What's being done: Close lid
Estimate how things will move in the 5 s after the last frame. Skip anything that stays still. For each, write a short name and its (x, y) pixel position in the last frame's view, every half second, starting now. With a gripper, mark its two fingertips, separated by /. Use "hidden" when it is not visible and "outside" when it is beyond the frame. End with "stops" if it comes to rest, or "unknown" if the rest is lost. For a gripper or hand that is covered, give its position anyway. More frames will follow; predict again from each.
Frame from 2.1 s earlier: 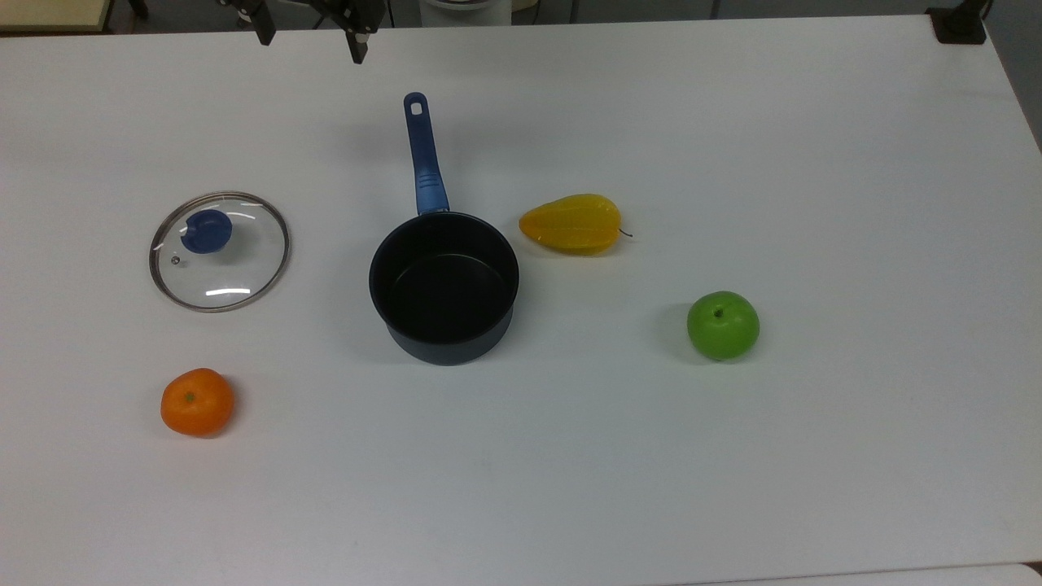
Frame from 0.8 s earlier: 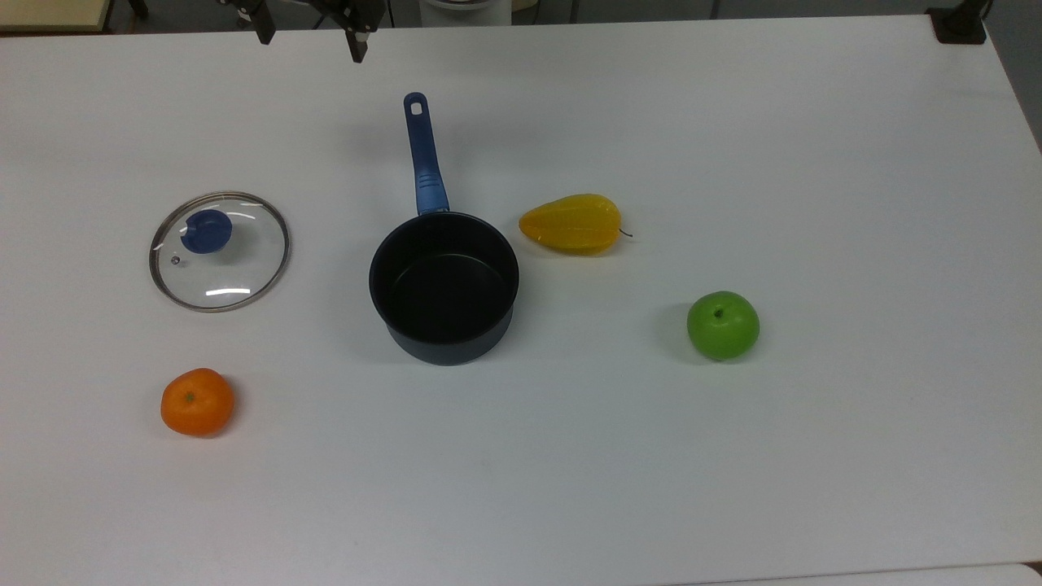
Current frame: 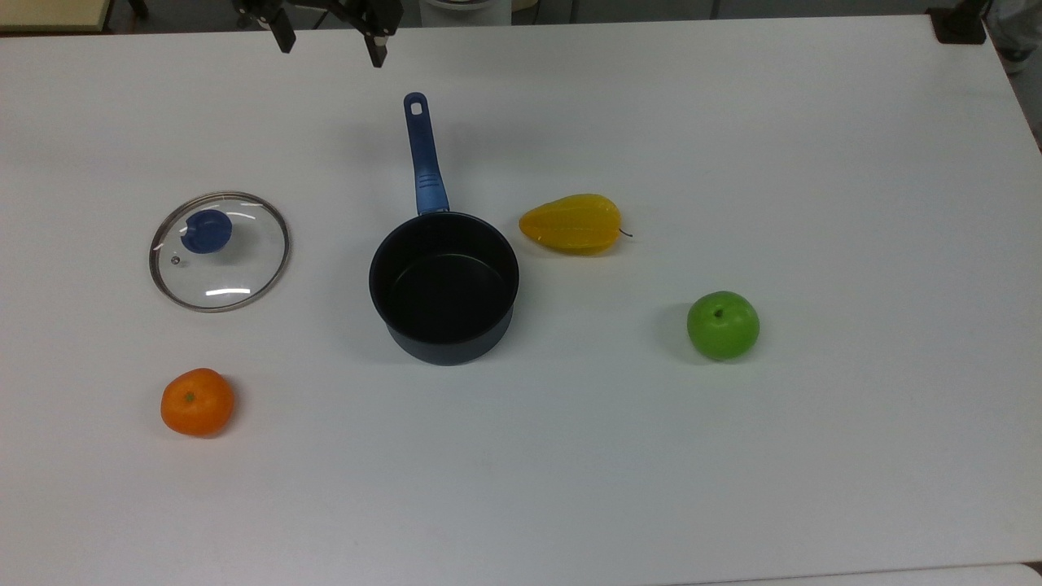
glass lid with blue knob: (220, 251) (220, 251) (220, 251) (220, 251) (220, 251) (220, 252) (218, 252) (213, 250) (203, 230) (272, 227) (367, 237)
black two-finger gripper: (287, 50)/(378, 65) (314, 78)/(407, 88) (260, 94)/(345, 105) (167, 133)/(244, 147) (153, 191)/(224, 206) (165, 217)/(232, 230) (177, 231)/(235, 243) (176, 233)/(227, 245) (163, 211)/(216, 224) (232, 206)/(288, 217) (328, 213)/(388, 223)

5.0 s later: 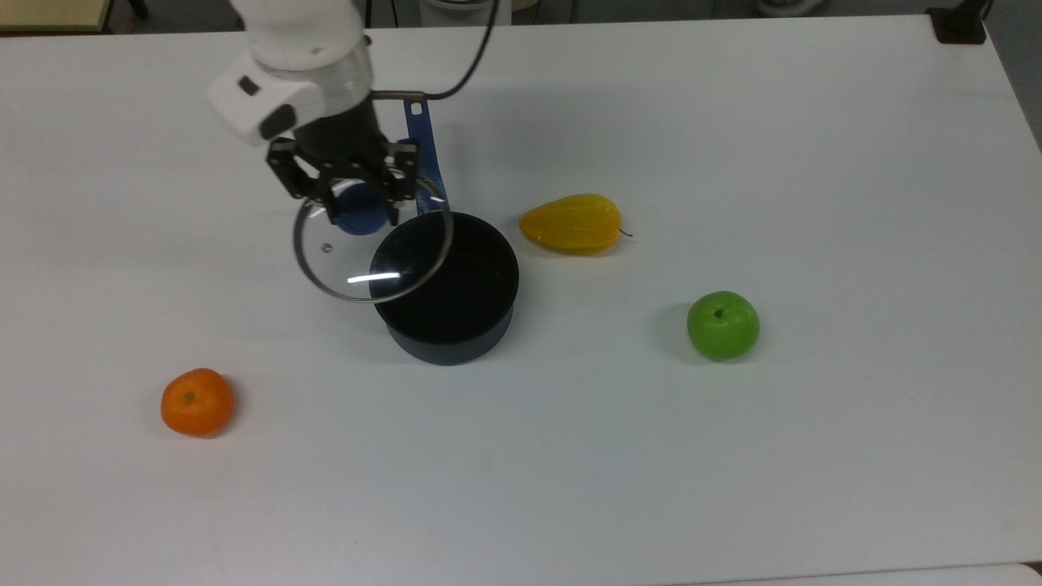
glass lid with blue knob: (373, 238) (430, 246) (444, 268) (441, 275) (438, 281) (433, 294) (434, 290) (434, 280) stops
black two-finger gripper: (334, 213)/(394, 223) (394, 223)/(454, 217) (411, 245)/(472, 239) (408, 252)/(469, 245) (405, 259)/(466, 253) (401, 269)/(462, 264) (401, 266)/(462, 261) (402, 258)/(462, 254) (400, 253)/(463, 251) (394, 247)/(471, 249) (384, 219)/(472, 225)

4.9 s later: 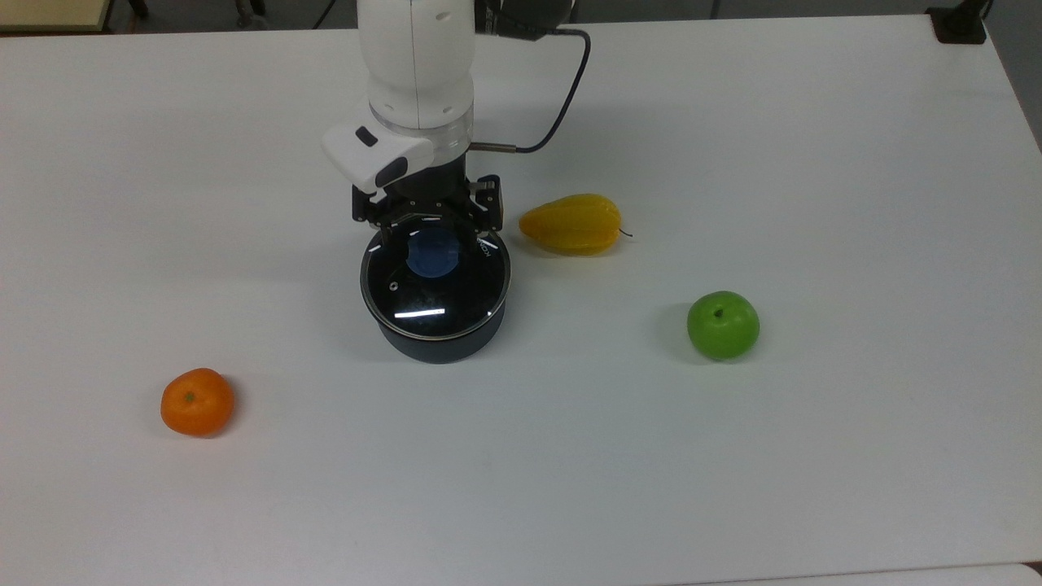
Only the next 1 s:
black two-finger gripper: (388, 238)/(474, 243) (349, 150)/(440, 161) (306, 77)/(398, 93)

